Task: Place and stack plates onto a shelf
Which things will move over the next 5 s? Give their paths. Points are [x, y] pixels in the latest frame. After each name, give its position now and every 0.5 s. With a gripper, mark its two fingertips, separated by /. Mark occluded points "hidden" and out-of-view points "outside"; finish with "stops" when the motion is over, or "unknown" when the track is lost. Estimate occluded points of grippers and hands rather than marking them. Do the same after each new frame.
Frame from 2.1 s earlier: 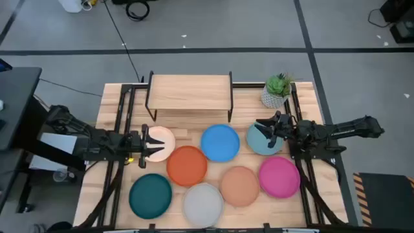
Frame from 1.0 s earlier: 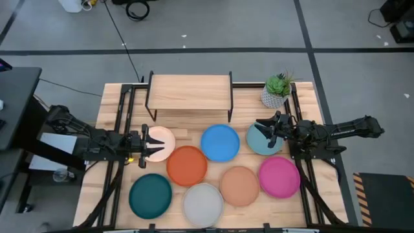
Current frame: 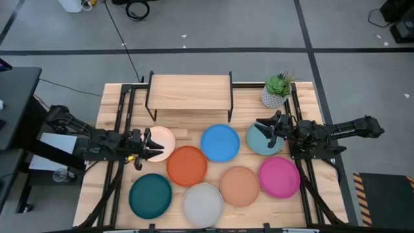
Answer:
blue plate: [220, 143] [220, 143] [220, 143] [220, 143] [220, 143] [220, 143] [220, 143] [219, 141] [216, 137] [207, 110] [208, 95]
robot's left gripper: [164, 148]/[164, 152] [156, 159]/[154, 163] [160, 153]/[158, 157] [165, 141]/[165, 145] [165, 142]/[166, 146] [165, 138]/[166, 142] stops
robot's right gripper: [254, 124]/[256, 120] [257, 121]/[257, 117] [251, 130]/[251, 126] [235, 130]/[236, 125] [222, 150]/[222, 145] [220, 164]/[219, 156] [223, 165]/[222, 158] [223, 161]/[223, 161] [221, 156]/[221, 155] [210, 131]/[209, 130] [212, 109]/[212, 108]

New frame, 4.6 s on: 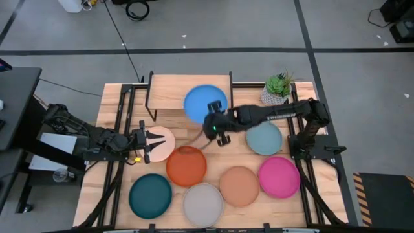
blue plate: [206, 104] [209, 93] [209, 89] stops
light teal plate: [265, 138] [265, 138] [265, 138] [265, 138] [265, 138] [265, 138] [263, 131] [251, 110] [208, 91] [187, 89] [173, 91]
robot's right gripper: [210, 124]/[209, 123] [211, 109]/[211, 108] [210, 112]/[209, 105] [221, 143]/[220, 136] [242, 149]/[245, 143] [251, 152]/[254, 147] [254, 149]/[255, 149] [248, 130]/[248, 130] [212, 113]/[212, 113] [187, 108]/[186, 108] [183, 109]/[182, 108]

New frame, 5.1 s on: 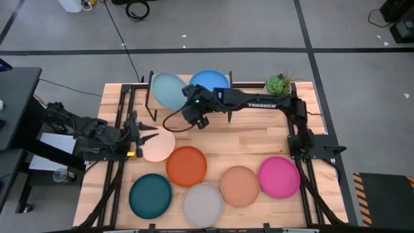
light teal plate: [170, 91] [178, 96] [181, 101] [182, 103] [183, 102] [170, 87] [167, 85] [169, 87] [172, 89] [173, 91] [174, 92]
robot's left gripper: [159, 128]/[160, 132] [166, 111]/[167, 117] [171, 106]/[170, 111] [171, 109]/[170, 111] [171, 108]/[170, 110] [158, 94]/[158, 97] [159, 93]/[158, 96] [164, 97]/[163, 99] [163, 96]/[162, 99] [163, 98]/[163, 104] [165, 108]/[165, 117]
robot's right gripper: [183, 109]/[183, 109] [195, 112]/[195, 112] [197, 120]/[196, 119] [197, 122]/[197, 121] [197, 121]/[194, 114] [211, 108]/[211, 98] [218, 116]/[218, 106] [219, 119]/[218, 109] [219, 121]/[218, 111] [218, 122]/[218, 112] [218, 126]/[218, 117]

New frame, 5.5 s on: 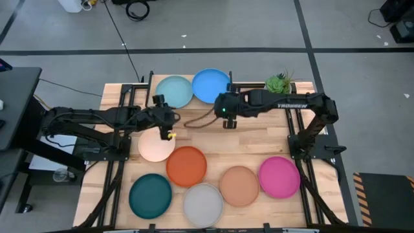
robot's left gripper: [178, 108]/[180, 117] [170, 103]/[172, 112] [161, 102]/[164, 111] [161, 103]/[164, 112] [161, 123]/[161, 131] [165, 148]/[163, 156] [172, 150]/[170, 158] [170, 160]/[168, 168] [173, 156]/[173, 164] [178, 150]/[177, 158] [178, 148]/[177, 156]
robot's right gripper: [222, 110]/[223, 102] [206, 95]/[207, 87] [197, 93]/[197, 85] [191, 95]/[191, 87] [201, 106]/[200, 98] [206, 141]/[204, 132] [213, 153]/[212, 145] [224, 163]/[224, 155] [247, 179]/[252, 172] [265, 195]/[271, 190] [269, 196]/[274, 191]

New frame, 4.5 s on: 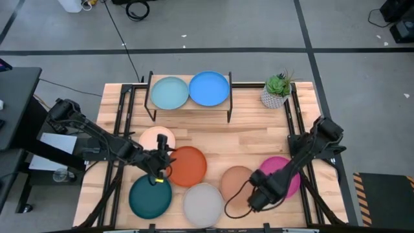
magenta plate: [279, 177] [279, 177] [261, 161] [244, 144] [222, 115] [207, 87] stops
robot's left gripper: [178, 150]/[177, 158] [178, 148]/[177, 156] [176, 149]/[175, 156] [176, 148]/[175, 157] [177, 158]/[175, 166] [177, 155]/[176, 163] [177, 154]/[176, 162] [177, 154]/[176, 162] [177, 152]/[176, 160] [181, 150]/[180, 158] [193, 145]/[192, 154]
robot's right gripper: [265, 195]/[271, 190] [269, 196]/[274, 191] [271, 193]/[272, 192] [257, 173]/[257, 172] [225, 140]/[225, 140] [216, 103]/[216, 102] [215, 101]/[214, 101] [215, 103]/[214, 99] [216, 102]/[216, 97] [221, 133]/[221, 128] [220, 154]/[221, 150]

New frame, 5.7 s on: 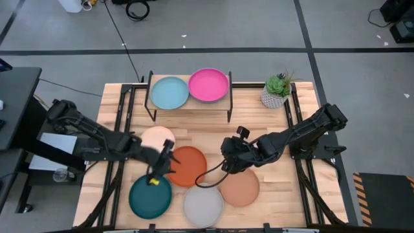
red-orange plate: [186, 166] [186, 166] [186, 166] [186, 166] [186, 166] [186, 166] [186, 166] [186, 166] [188, 162] [190, 155] [193, 148]
robot's left gripper: [179, 164]/[176, 172] [168, 185]/[163, 192] [177, 187]/[172, 194] [175, 182]/[170, 189] [156, 168]/[152, 175] [162, 168]/[159, 175] [167, 164]/[161, 169] [169, 169]/[163, 171] [170, 167]/[166, 169] [170, 169]/[170, 169] [173, 164]/[173, 164]

